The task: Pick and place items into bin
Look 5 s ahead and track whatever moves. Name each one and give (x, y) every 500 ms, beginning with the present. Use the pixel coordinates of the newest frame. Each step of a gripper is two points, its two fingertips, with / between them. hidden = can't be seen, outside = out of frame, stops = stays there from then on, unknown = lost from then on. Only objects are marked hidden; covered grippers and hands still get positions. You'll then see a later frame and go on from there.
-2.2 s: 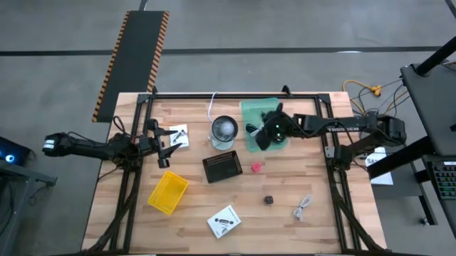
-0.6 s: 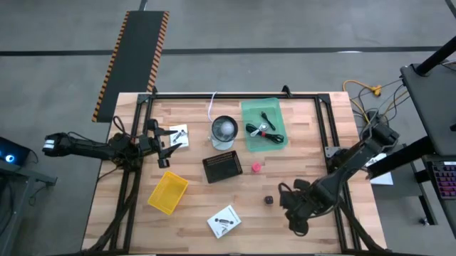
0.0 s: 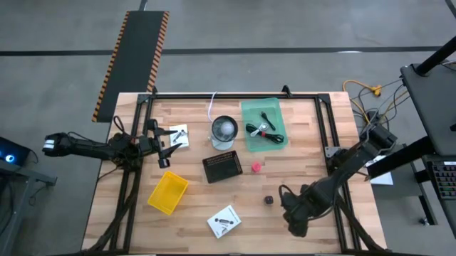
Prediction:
robot's right gripper: (298, 220)/(300, 213) (298, 218)/(300, 211) (297, 212)/(297, 211) (303, 199)/(303, 199) (288, 171)/(288, 171) (264, 143)/(264, 143) (261, 115)/(262, 115) (250, 120)/(252, 116) (244, 173)/(244, 166) (264, 202)/(265, 188) (266, 207)/(266, 193)

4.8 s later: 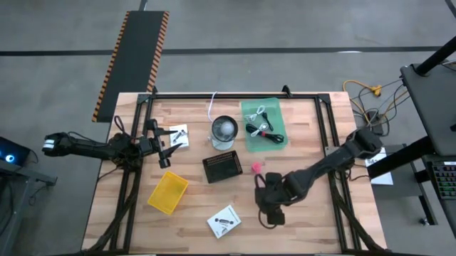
robot's right gripper: (267, 210)/(267, 195) (267, 207)/(267, 193) (270, 205)/(269, 193) (265, 196)/(265, 190) (237, 185)/(237, 179) (231, 165)/(231, 157) (237, 170)/(238, 157) (249, 172)/(256, 161) (255, 170)/(265, 161) (255, 168)/(263, 162) (247, 167)/(250, 163)

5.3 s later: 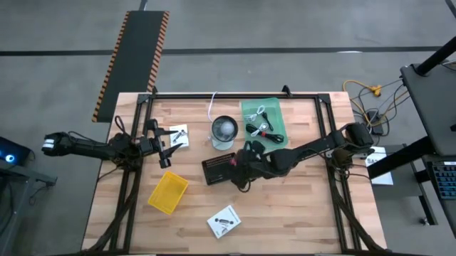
small pink cube: (234, 162) (230, 170) (224, 170) (221, 168) stops
robot's left gripper: (179, 132)/(183, 142) (179, 132)/(183, 142) (179, 132)/(183, 142) (180, 132)/(183, 143) (186, 136)/(188, 146) (189, 138)/(191, 148) stops
robot's right gripper: (236, 164)/(239, 159) (227, 171)/(230, 160) (231, 206)/(226, 194) (233, 214)/(227, 203) (234, 220)/(227, 210) (233, 231)/(224, 217) (231, 223)/(222, 207) (234, 226)/(224, 210) (235, 239)/(223, 224) (234, 241)/(224, 231) (232, 240)/(224, 233)

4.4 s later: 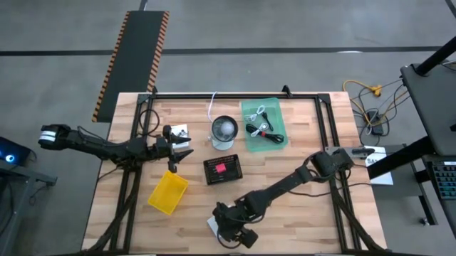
robot's left gripper: (190, 138)/(192, 147) (190, 138)/(192, 147) (190, 138)/(192, 147) (190, 138)/(192, 147) (190, 138)/(192, 147) (190, 138)/(192, 147) (190, 138)/(192, 147) (192, 144)/(192, 154) (191, 164)/(186, 176) (209, 180)/(202, 190) (209, 184)/(202, 193)
robot's right gripper: (234, 241)/(223, 230) (232, 241)/(224, 233) (230, 237)/(224, 231) (235, 229)/(234, 228) (237, 226)/(237, 226) (233, 224)/(233, 224) (229, 228)/(229, 228) stops

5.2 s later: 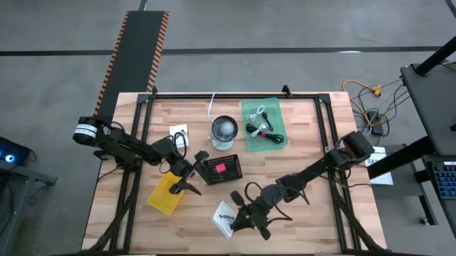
robot's left gripper: (209, 183)/(201, 193) (209, 183)/(202, 193) (211, 181)/(202, 194) (215, 182)/(206, 195) (216, 182)/(206, 195) (214, 186)/(204, 199) (219, 194)/(209, 206) (224, 197)/(213, 209) (229, 201)/(219, 212) (227, 204)/(221, 210) (223, 209)/(222, 210)
robot's right gripper: (231, 231)/(231, 231) (231, 231)/(231, 231) (230, 232)/(230, 232) (230, 232)/(230, 232) (230, 232)/(230, 232) (230, 232)/(230, 231) (228, 229)/(228, 229) (228, 228)/(228, 228) (226, 225)/(226, 225) (226, 224)/(226, 224) (225, 221)/(224, 220)

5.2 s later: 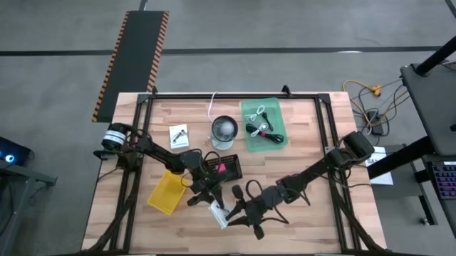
white printed booklet: (221, 212) (221, 212) (228, 194) (215, 184) (187, 179) (170, 184) (165, 184) (166, 186) (168, 189) (172, 193) (172, 193)
robot's left gripper: (223, 209)/(222, 210) (223, 209)/(222, 210) (231, 200)/(229, 201) (220, 177)/(219, 179) (186, 178)/(187, 179) (172, 185)/(173, 185) (166, 184)/(168, 185) (165, 188)/(168, 191) (167, 185)/(172, 189) (174, 139)/(180, 143) (173, 133)/(181, 135)
robot's right gripper: (225, 223)/(224, 219) (235, 221)/(230, 211) (241, 202)/(239, 192) (248, 198)/(246, 188) (247, 192)/(245, 183) (243, 182)/(241, 173) stops

